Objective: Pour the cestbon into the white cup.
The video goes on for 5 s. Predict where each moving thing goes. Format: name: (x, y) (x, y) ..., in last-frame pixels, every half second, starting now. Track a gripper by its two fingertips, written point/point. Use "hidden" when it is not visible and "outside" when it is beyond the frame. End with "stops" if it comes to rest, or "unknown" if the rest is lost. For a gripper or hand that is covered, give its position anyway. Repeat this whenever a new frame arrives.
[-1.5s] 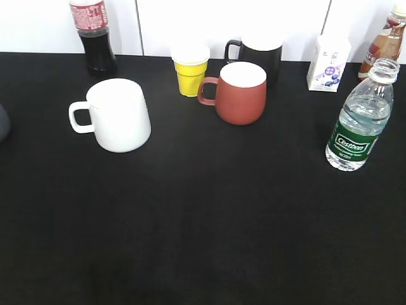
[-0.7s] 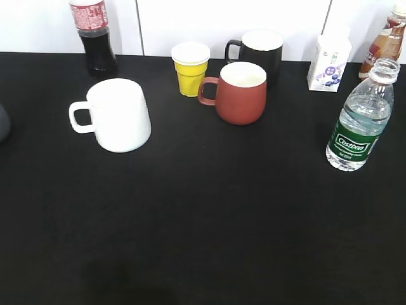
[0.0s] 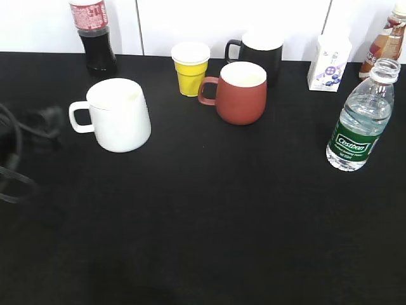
white mug: (115, 115) (114, 114) (113, 112) (119, 115) (131, 120) (140, 125) (140, 127) (140, 128) (198, 127) (271, 126) (305, 135)
green-label Cestbon water bottle: (361, 116) (361, 116) (361, 116) (361, 116) (361, 116) (361, 116) (361, 116) (361, 115) (366, 67) (370, 10) (366, 18)
robot's left gripper: (23, 116)/(58, 117) (42, 116)/(73, 118) (48, 110)/(76, 113) (88, 92)/(90, 93) (113, 82)/(115, 83) (124, 93)/(126, 94) (123, 93)/(125, 95) (123, 95)/(125, 96) (133, 102)/(135, 104) (248, 73)/(251, 75) (275, 82)/(278, 84)
robot's right gripper: outside outside outside outside outside outside (349, 172)/(388, 168) (332, 126)/(367, 121) (328, 122)/(352, 116) (326, 31)/outside (326, 39)/outside

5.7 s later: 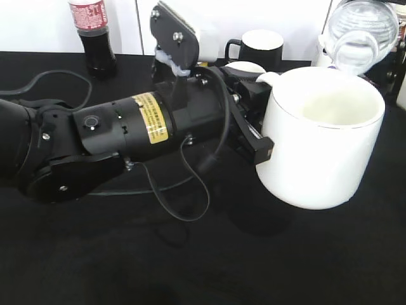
white mug: (317, 136) (310, 155) (310, 156) (310, 154) (275, 117) (175, 68) (119, 80) (124, 100) stops
green-label Cestbon water bottle: (361, 33) (361, 36) (364, 27) (366, 17) (364, 16) (365, 17) (368, 15) (369, 14) (365, 35) (350, 74) (331, 93)
robot's left gripper: (284, 83)/(287, 85) (280, 102)/(282, 104) (280, 101)/(283, 103) (282, 100)/(284, 102) (271, 81)/(274, 83) (110, 25)/(113, 26) (85, 79)/(89, 79) (93, 81)/(97, 81) (50, 114)/(69, 117) (53, 84)/(72, 90) (55, 84)/(74, 91)
robot's right gripper: (329, 43)/outside (331, 42)/outside (338, 24)/outside (343, 13)/outside (325, 37)/outside (329, 31)/(351, 14) (331, 25)/(354, 10) (332, 26)/(354, 11) (365, 15)/(392, 12) (312, 109)/(333, 102) (308, 127)/(336, 116)

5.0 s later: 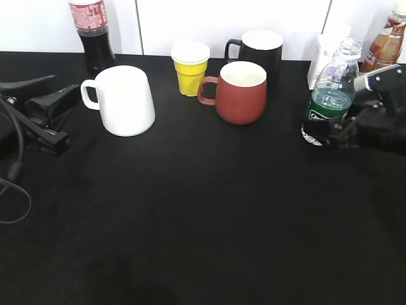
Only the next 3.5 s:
robot's left gripper: (55, 84)/(74, 91) (47, 129)/(66, 133) outside outside stops
robot's right gripper: (308, 127)/(336, 116) (371, 114)/outside (391, 85)/outside (386, 85)/outside (384, 86)/outside outside outside outside

